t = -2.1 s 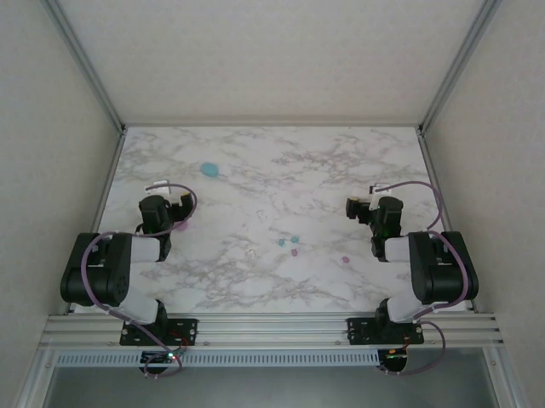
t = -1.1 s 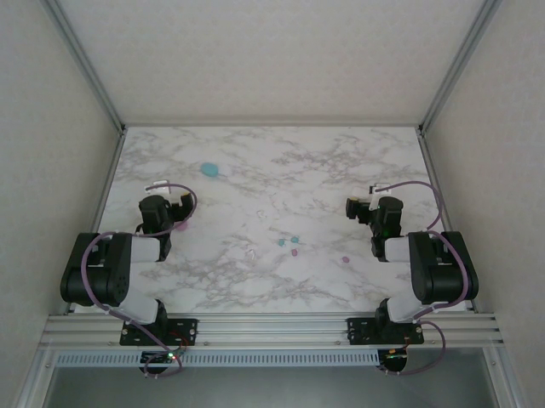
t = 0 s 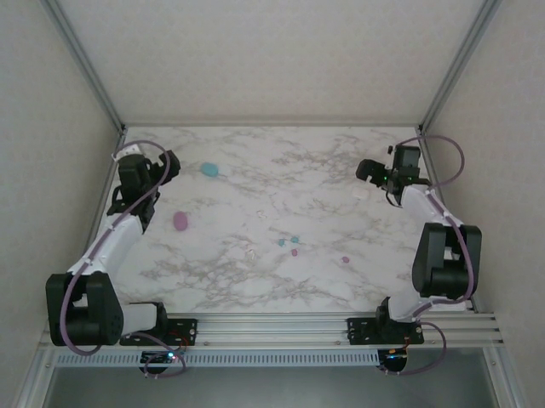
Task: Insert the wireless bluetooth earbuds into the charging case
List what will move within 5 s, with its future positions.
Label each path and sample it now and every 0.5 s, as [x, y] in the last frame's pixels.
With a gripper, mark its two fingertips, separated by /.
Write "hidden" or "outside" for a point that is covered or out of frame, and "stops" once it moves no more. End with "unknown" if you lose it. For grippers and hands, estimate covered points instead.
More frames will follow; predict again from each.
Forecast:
white charging case: [361, 194] [361, 194] [361, 194] [361, 194] [361, 194] hidden hidden hidden hidden hidden [303, 173]
robot's left gripper: [141, 171]/[167, 156] [202, 170]/[227, 162] [233, 172]/[259, 168] [234, 174]/[260, 170] [234, 174]/[260, 170] [234, 174]/[260, 170] [233, 174]/[260, 170] [233, 175]/[259, 171] [232, 175]/[259, 171] [244, 162]/[265, 157] [276, 157]/[288, 157]
robot's right gripper: [361, 169]/[386, 179] [366, 162]/[386, 175] [367, 162]/[382, 172] [357, 175]/[369, 185] [344, 181]/[357, 189] [338, 194]/[353, 200] [335, 206]/[352, 209] [337, 211]/[352, 210] [340, 214]/[352, 213] [319, 177]/[330, 171] [299, 179]/[306, 166]

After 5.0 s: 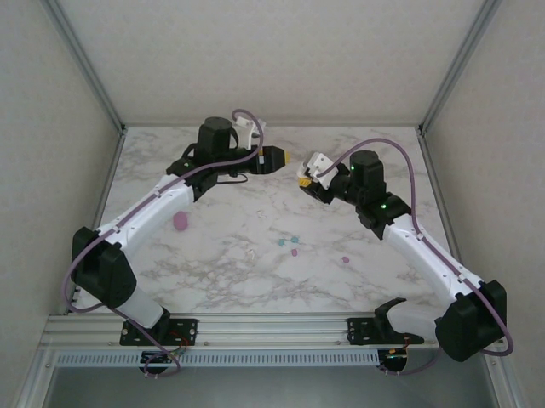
white charging case: [303, 173] [302, 170] [303, 168] [305, 165] [307, 161] [306, 159] stops
robot's left gripper: [276, 157]/[289, 157] [292, 165]/[302, 167] [298, 169]/[304, 171] [301, 167]/[303, 167] stops
robot's right gripper: [299, 179]/[306, 166] [296, 175]/[303, 162] [295, 175]/[302, 162] [296, 175]/[305, 158] [301, 174]/[312, 155] [302, 171]/[311, 155] [301, 169]/[309, 155] stops

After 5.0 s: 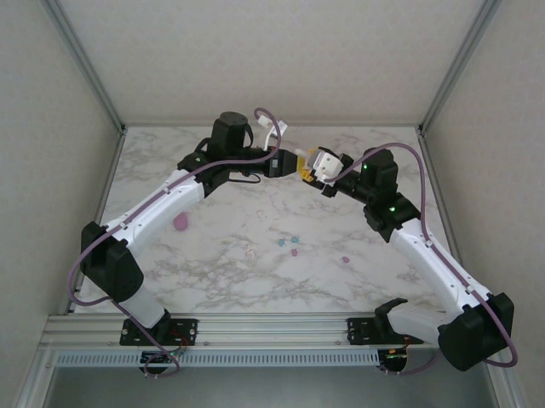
white charging case: [302, 157] [285, 159] [277, 150] [278, 145] [278, 147] stops
robot's left gripper: [301, 163]/[304, 164] [283, 161]/[287, 163] [274, 148]/[278, 152] [274, 146]/[278, 150] [275, 146]/[279, 150] [275, 147]/[279, 151] [275, 147]/[279, 151] [278, 150]/[281, 154] stops
robot's right gripper: [300, 169]/[306, 155] [314, 141]/[330, 127] [296, 134]/[303, 145] [279, 132]/[283, 146] [274, 136]/[278, 147] [275, 137]/[279, 147] [283, 143]/[296, 143] [283, 152]/[296, 149] [283, 141]/[296, 138] [282, 147]/[295, 142] [282, 151]/[295, 145]

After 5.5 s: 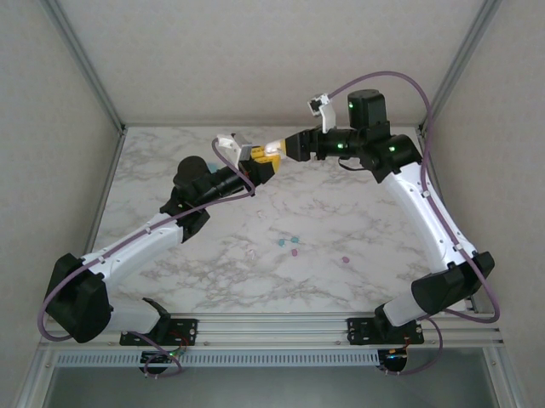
white charging case: [275, 150] [275, 149] [274, 148] [272, 147] [270, 145] [246, 151] [228, 155] [213, 159] [200, 162] stops
robot's left gripper: [275, 152]/[279, 156] [275, 152]/[278, 156] [273, 151]/[276, 155] [272, 151]/[276, 155] [271, 151]/[275, 155] [246, 158]/[251, 162] [222, 158]/[228, 161] [209, 162]/[215, 165] [197, 168]/[203, 171] stops
robot's right gripper: [281, 145]/[294, 140] [279, 138]/[293, 132] [279, 132]/[294, 126] [276, 138]/[288, 130] [276, 142]/[288, 136] [301, 125]/[313, 126] [272, 181]/[283, 184] [250, 233]/[261, 234] [247, 253]/[259, 253] [246, 253]/[258, 252] [241, 253]/[254, 249]

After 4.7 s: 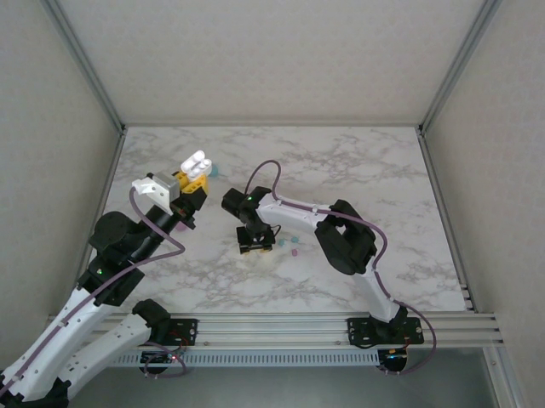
white charging case: [197, 166] [200, 166] [204, 166] [206, 166] [207, 166] [219, 163] [242, 161] [265, 159] stops
white earbud: [251, 253] [251, 253] [251, 253] [251, 253] [252, 254] hidden hidden [276, 159] [272, 159] stops
robot's left gripper: [196, 171]/[202, 174] [199, 171]/[205, 174] [202, 170]/[207, 174] [204, 171]/[210, 174] [205, 171]/[211, 174] [217, 169]/[222, 173] [252, 168]/[257, 171] [268, 165]/[272, 169] stops
robot's right gripper: [246, 253]/[258, 252] [243, 256]/[255, 250] [243, 258]/[253, 252] [245, 257]/[253, 251] [246, 256]/[253, 252] [262, 233]/[269, 230] [292, 167]/[301, 166] [279, 152]/[288, 151] [274, 149]/[282, 148] [269, 154]/[277, 151] [267, 156]/[275, 153]

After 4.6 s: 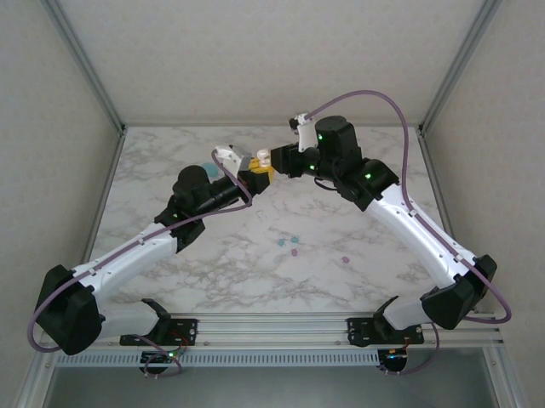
white charging case: [269, 158] [268, 157] [267, 156] [266, 155] [256, 153] [247, 150] [239, 149] [239, 151] [239, 151] [243, 152] [245, 150]
white earbud: [269, 160] [269, 159] [269, 158] [269, 157] [260, 155] [251, 152] [244, 151] [245, 152] [246, 153] [249, 154] [251, 152]
white earbud: [261, 214] [261, 214] [261, 214] [261, 214] [261, 214] [261, 214] [261, 214] [261, 214] [262, 214] [268, 213] [280, 212]
robot's left gripper: [268, 163]/[272, 167] [267, 162]/[271, 165] [267, 162]/[271, 166] [264, 161]/[268, 165] [251, 157]/[256, 160] [244, 156]/[249, 160] [237, 155]/[242, 159] [237, 157]/[242, 161] [237, 157]/[242, 161] [241, 158]/[246, 162] [244, 156]/[249, 160]
robot's right gripper: [269, 154]/[276, 152] [267, 156]/[275, 153] [267, 157]/[278, 153] [275, 145]/[291, 140] [316, 144]/[329, 148] [278, 185]/[290, 186] [256, 207]/[268, 203] [253, 211]/[264, 206] [254, 215]/[263, 210] [257, 214]/[263, 210] [280, 210]/[287, 209]

